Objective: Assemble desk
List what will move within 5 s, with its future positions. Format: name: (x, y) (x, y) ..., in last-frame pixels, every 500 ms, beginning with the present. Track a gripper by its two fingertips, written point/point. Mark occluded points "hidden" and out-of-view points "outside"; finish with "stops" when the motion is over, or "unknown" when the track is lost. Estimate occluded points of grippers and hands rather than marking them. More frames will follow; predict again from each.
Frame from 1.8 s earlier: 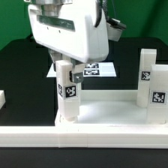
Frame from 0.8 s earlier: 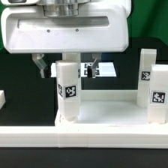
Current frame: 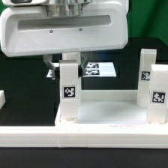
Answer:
gripper: (59, 77)/(77, 75) (57, 76)/(73, 76) (60, 76)/(72, 78) (60, 75)/(71, 79) (55, 74)/(82, 80) (50, 77)/(87, 77) (49, 79)/(85, 74) (58, 78)/(75, 76) (58, 78)/(74, 77) (59, 77)/(72, 79) (62, 76)/(69, 80)

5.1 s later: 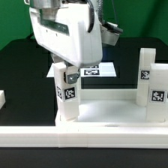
gripper: (62, 76)/(69, 81) (57, 74)/(76, 83) (50, 76)/(83, 80) (52, 81)/(89, 78) (57, 81)/(78, 79) (59, 81)/(75, 80) (60, 80)/(73, 82) (62, 79)/(70, 84) (57, 78)/(79, 85) (52, 80)/(87, 82) (50, 82)/(87, 81)

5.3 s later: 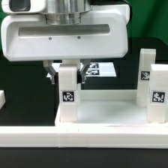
gripper: (58, 82)/(79, 81) (59, 82)/(75, 83) (62, 81)/(72, 85) (66, 81)/(70, 86) (61, 79)/(77, 87) (54, 81)/(85, 85) (50, 81)/(87, 80) (56, 81)/(79, 80) (57, 81)/(73, 81) (60, 79)/(72, 82) (64, 78)/(70, 83)

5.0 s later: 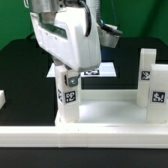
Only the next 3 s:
gripper: (64, 78)/(70, 83) (57, 78)/(81, 85) (52, 81)/(87, 82) (50, 82)/(87, 80) (60, 82)/(76, 80) (57, 81)/(73, 81) (56, 79)/(71, 81)

